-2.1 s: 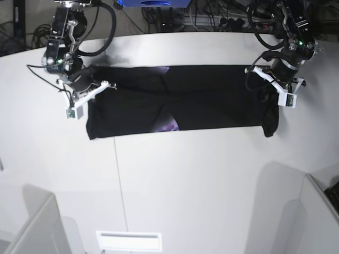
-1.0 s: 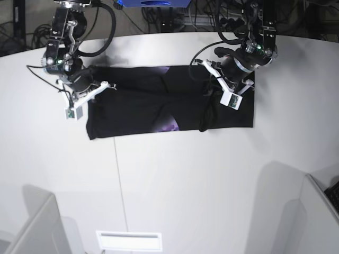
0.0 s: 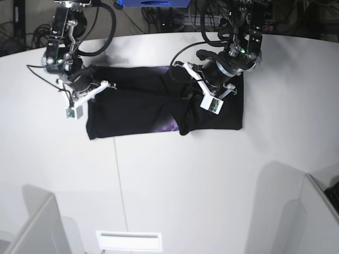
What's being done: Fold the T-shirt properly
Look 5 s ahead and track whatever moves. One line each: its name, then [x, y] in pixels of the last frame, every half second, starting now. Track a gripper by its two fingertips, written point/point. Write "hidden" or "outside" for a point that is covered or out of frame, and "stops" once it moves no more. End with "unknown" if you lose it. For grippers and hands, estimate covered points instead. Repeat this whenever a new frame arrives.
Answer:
black T-shirt with sun print: [165, 99] [165, 99] [165, 99] [165, 99] [165, 99] [165, 99] [165, 99] [162, 100] [161, 101] [172, 101] [177, 99]
robot's left gripper: [183, 97]/[181, 97] [183, 97]/[181, 97] [184, 101]/[166, 93] [221, 101]/[221, 101] [284, 81]/[284, 81] [284, 82]/[284, 82] [265, 88]/[265, 88] [269, 98]/[269, 98] [246, 101]/[246, 101] [226, 102]/[225, 102] [223, 100]/[223, 100]
robot's right gripper: [98, 104]/[98, 104] [98, 104]/[98, 104] [98, 104]/[98, 104] [96, 110]/[96, 110] [104, 122]/[82, 117] [104, 115]/[84, 110] [116, 109]/[96, 106] [109, 105]/[106, 105] [108, 113]/[106, 112] [132, 116]/[129, 115] [149, 115]/[146, 115]

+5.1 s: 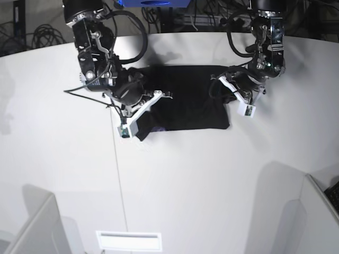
black T-shirt with sun print: [178, 98] [180, 96] [183, 96] [185, 95] [186, 95] [186, 95] [186, 94] [187, 94] [189, 91] [192, 88] [192, 88]
robot's left gripper: [218, 99]/[218, 99] [214, 97]/[214, 97] [215, 96]/[214, 96] [215, 94]/[215, 94] [215, 94]/[215, 94] [221, 95]/[221, 95] [257, 75]/[257, 75] [277, 69]/[277, 69] [276, 67]/[276, 67] [273, 67]/[273, 66] [243, 76]/[243, 76]
robot's right gripper: [156, 113]/[153, 112] [166, 112]/[164, 112] [183, 106]/[180, 105] [197, 102]/[194, 103] [204, 97]/[201, 97] [205, 96]/[202, 96] [212, 95]/[193, 97] [229, 94]/[206, 98] [249, 89]/[227, 100] [233, 113]/[221, 119] [137, 126]/[136, 126]

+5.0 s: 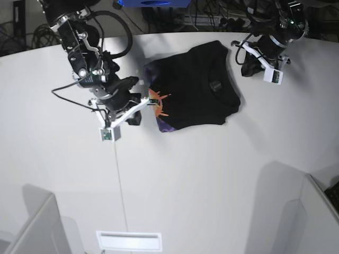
black T-shirt with sun print: [192, 88] [191, 88] [191, 88] [188, 89] [180, 85] [168, 85] [162, 92] [154, 95] [155, 97] [157, 102] [158, 103]
robot's left gripper: [243, 76]/[243, 76] [242, 94]/[224, 93] [217, 97]/[202, 97] [205, 97]/[201, 96] [189, 98]/[186, 95] [173, 100]/[171, 95] [162, 108]/[162, 102] [150, 108]/[151, 103] [148, 110]/[149, 105] [141, 158]/[140, 138] [180, 138]/[180, 138]
robot's right gripper: [137, 126]/[136, 126] [127, 116]/[126, 116] [127, 114]/[126, 114] [90, 105]/[89, 105] [67, 89]/[67, 89] [64, 79]/[64, 79] [65, 74]/[65, 73] [64, 75]/[64, 74] [65, 76]/[65, 76] [66, 76]/[66, 76] [73, 79]/[72, 79]

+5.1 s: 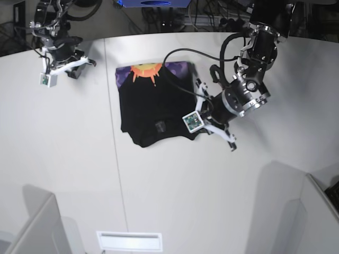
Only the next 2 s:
robot's left gripper: [192, 129]/[192, 129] [219, 65]/[219, 65] [211, 8]/[211, 8] outside [218, 1]/[218, 1]
robot's right gripper: [75, 81]/[75, 81] [68, 68]/[67, 68] [69, 27]/[69, 27] [95, 3]/[95, 3] outside

